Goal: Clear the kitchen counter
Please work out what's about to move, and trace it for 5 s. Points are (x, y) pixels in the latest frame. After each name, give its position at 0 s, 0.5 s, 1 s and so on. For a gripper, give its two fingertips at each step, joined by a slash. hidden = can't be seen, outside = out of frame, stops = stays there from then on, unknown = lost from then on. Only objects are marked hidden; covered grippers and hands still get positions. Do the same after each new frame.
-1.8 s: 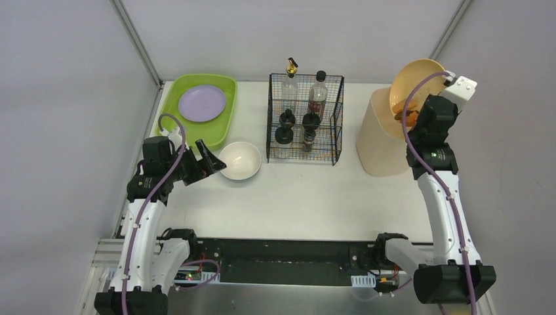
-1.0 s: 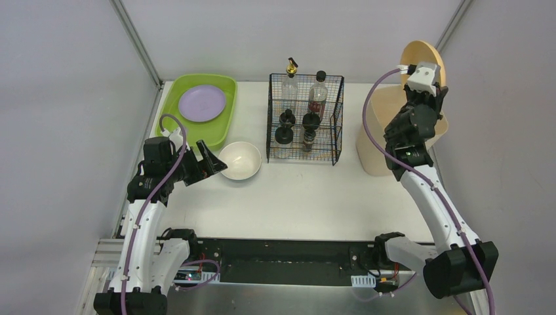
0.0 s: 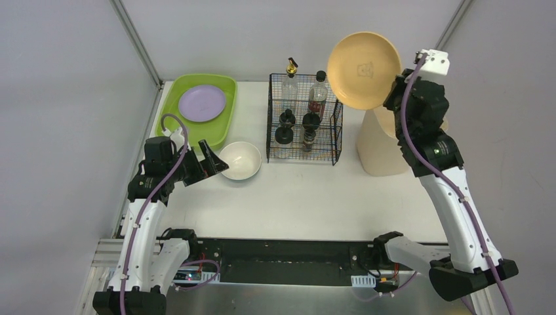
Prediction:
orange plate: (364, 70) (301, 114) (262, 147) (251, 157) (249, 159) (244, 152) (227, 121) (208, 106) (199, 103) (191, 99) (197, 94)
robot's left gripper: (209, 173)/(228, 165) (212, 174)/(231, 167) (215, 174)/(233, 170) (220, 172)/(229, 169) (224, 169)/(225, 169) (220, 163)/(221, 163) (203, 136)/(203, 136) (192, 125)/(192, 125) (180, 122)/(180, 121) (184, 118)/(184, 117) (193, 110)/(193, 110)
robot's right gripper: (396, 82)/(397, 82) (329, 115)/(330, 115) (289, 142)/(290, 142) (278, 151)/(278, 150) (278, 155)/(279, 155) (281, 161)/(295, 158) (302, 166)/(319, 163) (298, 173)/(314, 169) (293, 175)/(308, 171) (290, 177)/(305, 173) (288, 180)/(304, 175)

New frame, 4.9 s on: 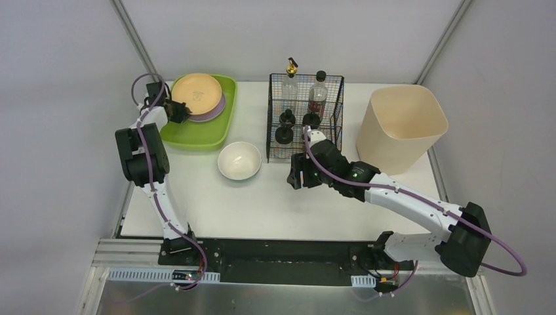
white and green bowl: (240, 161) (240, 161) (240, 161) (240, 161) (240, 161) (240, 161) (240, 161) (240, 161) (241, 159) (239, 144) (234, 128)
robot's left gripper: (191, 112)/(191, 112) (196, 113)/(197, 110) (193, 117)/(197, 107) (184, 116)/(188, 103) (195, 132)/(202, 117) (214, 159)/(226, 145) (215, 170)/(230, 160) (222, 177)/(233, 170) (226, 173)/(227, 173) (224, 169)/(225, 169) (216, 137)/(217, 136)

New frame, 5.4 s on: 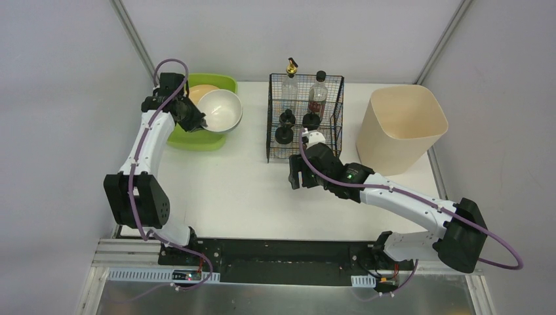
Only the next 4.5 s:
white and green bowl: (220, 111) (203, 101) (198, 94) stops
robot's left gripper: (205, 124)/(205, 124) (195, 116)/(195, 116) (192, 108)/(192, 107) (193, 109)/(194, 107) (190, 110)/(196, 95) (191, 111)/(202, 91) (212, 115)/(229, 99) (215, 140)/(233, 127) (211, 159)/(231, 151) (215, 149)/(235, 142)
robot's right gripper: (290, 178)/(308, 173) (289, 179)/(308, 174) (289, 179)/(308, 174) (289, 180)/(307, 175) (289, 180)/(308, 175) (287, 179)/(312, 174) (290, 174)/(315, 169) (296, 168)/(322, 165) stops

